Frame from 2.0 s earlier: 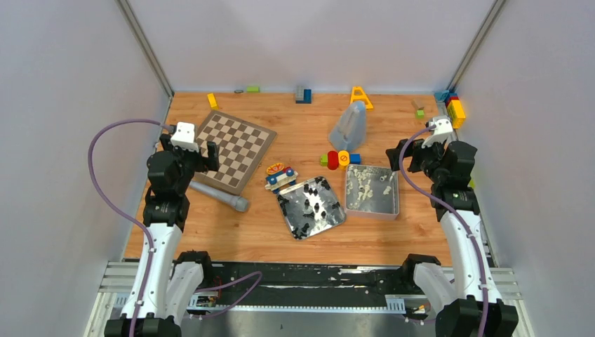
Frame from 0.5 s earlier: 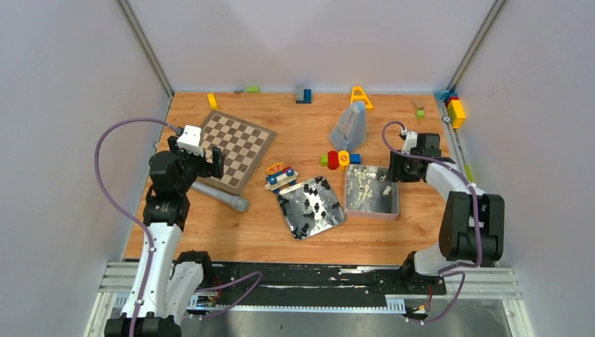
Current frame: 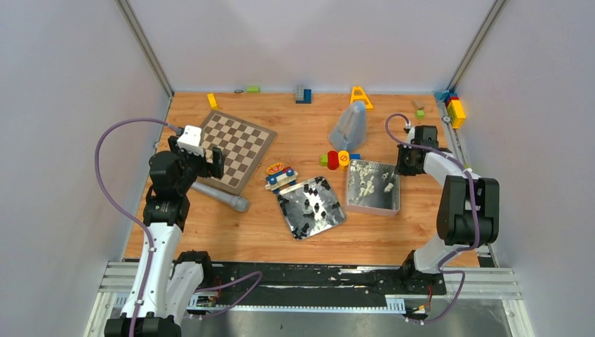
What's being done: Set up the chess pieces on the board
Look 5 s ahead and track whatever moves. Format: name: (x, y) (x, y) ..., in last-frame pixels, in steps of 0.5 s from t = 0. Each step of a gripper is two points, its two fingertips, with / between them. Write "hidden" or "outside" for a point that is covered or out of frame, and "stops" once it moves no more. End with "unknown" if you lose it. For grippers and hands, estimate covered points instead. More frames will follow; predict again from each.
wooden chessboard: (228, 151) (228, 151) (228, 151) (228, 151) (228, 151) (228, 151) (228, 151) (229, 151) (232, 152) (236, 152) (240, 153)
metal tin of white chess pieces: (374, 187) (376, 170) (381, 162) (385, 158) stops
silver microphone: (217, 194) (217, 194) (217, 194) (217, 194) (217, 194) (217, 194) (217, 194) (215, 194) (210, 194) (204, 195) (198, 195)
toy block car: (280, 177) (280, 177) (280, 177) (280, 177) (280, 174) (281, 169) (281, 163) (282, 157) (285, 154) (288, 150) (291, 147)
robot's left gripper: (198, 146)/(225, 153) (198, 146)/(225, 153) (199, 146)/(225, 154) (199, 146)/(225, 153) (200, 149)/(226, 158) (199, 163)/(224, 175) (194, 172)/(218, 185) (202, 176)/(222, 194) (226, 186)/(231, 211) (223, 196)/(222, 211) (187, 212)/(188, 222)
robot's right gripper: (395, 172)/(397, 173) (396, 157)/(397, 157) (403, 148)/(405, 148) (409, 142)/(413, 142) (389, 125)/(405, 124) (294, 173)/(304, 153) (285, 184)/(291, 166) (296, 148)/(304, 139) (306, 141)/(320, 129) (308, 145)/(322, 133) (317, 161)/(331, 149)

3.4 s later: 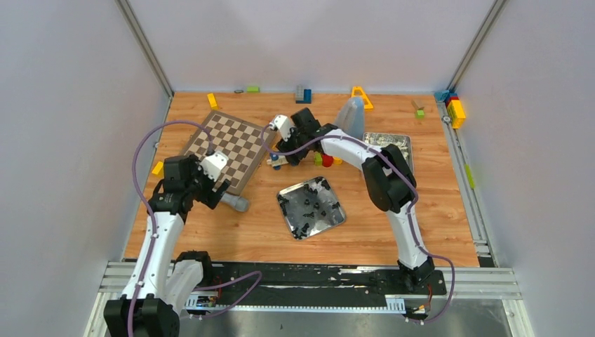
wooden chessboard: (228, 151) (231, 151) (235, 152) (239, 153) (243, 153) (246, 154) (250, 155) (254, 156) (257, 156) stops
silver microphone: (217, 194) (211, 194) (205, 195) (199, 195) (193, 196) (188, 196) (182, 197) (176, 198) (170, 198) stops
toy block car: (282, 158) (285, 155) (288, 151) (291, 148) (294, 144) (297, 140) (300, 137) (303, 133) (306, 130) stops
robot's left gripper: (199, 177)/(220, 193) (225, 185)/(233, 209) (225, 193)/(225, 212) (196, 207)/(197, 217) (174, 194)/(184, 216) (167, 141)/(190, 150) (181, 147)/(201, 146) (204, 148)/(222, 150) (224, 142)/(242, 147) (250, 124)/(265, 136) (254, 123)/(269, 137)
robot's right gripper: (290, 159)/(297, 149) (307, 137)/(321, 126) (306, 142)/(321, 131) (315, 156)/(329, 144) (322, 173)/(335, 161) (327, 186)/(339, 175) (329, 189)/(342, 177) (334, 194)/(347, 182) (335, 195)/(348, 182) stops

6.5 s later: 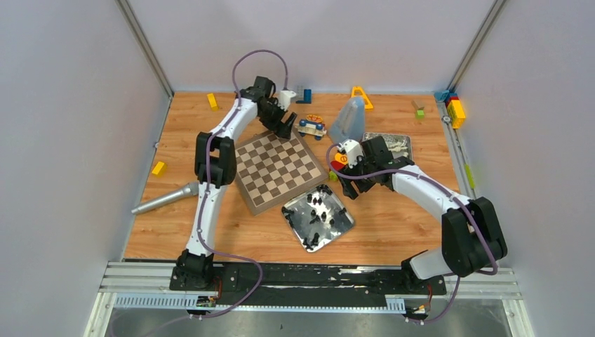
wooden chessboard: (277, 168) (282, 170) (282, 170) (282, 170) (284, 169) (297, 165) (306, 164) stops
metal tray of black chess pieces: (318, 218) (319, 227) (319, 227) (319, 227) (318, 228) (316, 232) (316, 233) (316, 233) (316, 233) (313, 234) (308, 235)
toy block car: (311, 128) (317, 123) (317, 123) (317, 123) (317, 123) (321, 118) stops
multicoloured block toy: (342, 161) (343, 161) hidden hidden hidden hidden (362, 152) stops
translucent blue metronome-shaped case: (348, 121) (348, 121) (348, 121) (348, 120) (349, 118) (354, 116) (362, 115) stops
robot's left gripper: (278, 129)/(291, 139) (292, 130)/(304, 144) (237, 126)/(257, 134) (228, 158)/(249, 161) (240, 161)/(260, 162) (259, 151)/(277, 154) (272, 147)/(290, 152) (258, 142)/(277, 149) (242, 152)/(260, 167) (235, 150)/(253, 166) (230, 155)/(248, 173)
robot's right gripper: (344, 194)/(358, 182) (345, 194)/(359, 182) (328, 189)/(340, 179) (321, 187)/(332, 180) (321, 173)/(333, 169) (325, 175)/(337, 172) (337, 173)/(350, 170) (348, 188)/(359, 181) (354, 234)/(356, 226) (344, 243)/(345, 235) (335, 240)/(336, 231)

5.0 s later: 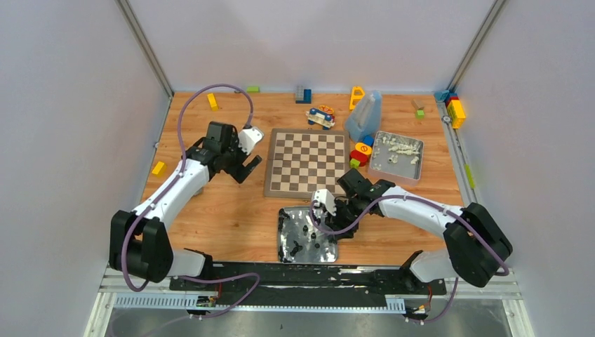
robot's left gripper: (230, 155)/(248, 173) (232, 162)/(250, 180) stops
robot's right gripper: (335, 239)/(336, 229) (325, 224)/(327, 213) (318, 226)/(320, 218) (317, 225)/(318, 220) (317, 224)/(318, 220) (317, 223)/(318, 220) (320, 223)/(320, 221) (326, 197)/(326, 195) (338, 179)/(339, 178) stops

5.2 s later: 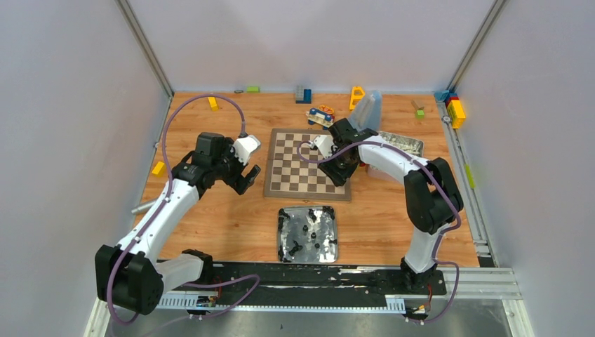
robot's right gripper: (336, 185)/(343, 175) (319, 200)/(324, 189) (316, 220)/(320, 210) (313, 222)/(315, 215) (314, 217)/(314, 215) (319, 210)/(319, 208) (328, 178)/(329, 176) (329, 181)/(330, 180) (329, 180)/(331, 178) (325, 178)/(332, 169) (311, 209)/(316, 198)

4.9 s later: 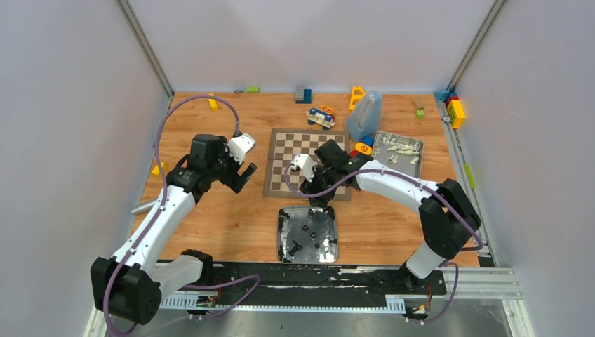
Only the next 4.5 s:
robot's right gripper: (312, 205)/(317, 194) (309, 214)/(313, 205) (310, 214)/(311, 212) (312, 203)/(313, 201) (329, 186)/(330, 185) (331, 187)/(332, 186) (331, 188)/(332, 186) (328, 190)/(333, 182) (322, 195)/(328, 184) (306, 229)/(309, 215)

